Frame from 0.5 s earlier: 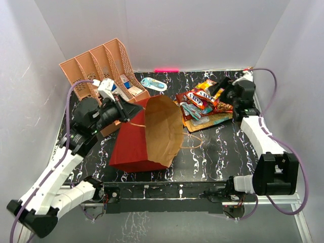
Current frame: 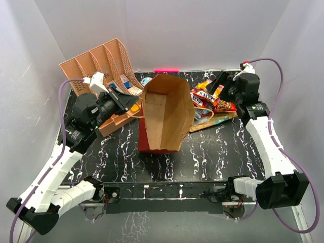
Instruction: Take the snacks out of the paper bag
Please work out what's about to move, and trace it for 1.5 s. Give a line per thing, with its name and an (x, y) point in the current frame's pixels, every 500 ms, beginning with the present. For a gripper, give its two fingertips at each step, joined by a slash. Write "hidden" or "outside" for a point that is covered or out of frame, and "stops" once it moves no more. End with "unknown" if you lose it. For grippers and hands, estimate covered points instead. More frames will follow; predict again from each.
red paper bag: (165, 113) (156, 123) (152, 133) (150, 133)
robot's left gripper: (137, 97)/(137, 97) (131, 113)/(131, 113) (123, 123)/(126, 120) (79, 102)/(96, 92)
robot's right gripper: (208, 86)/(223, 92) (204, 83)/(220, 86) (204, 86)/(220, 87) (222, 66)/(244, 64)

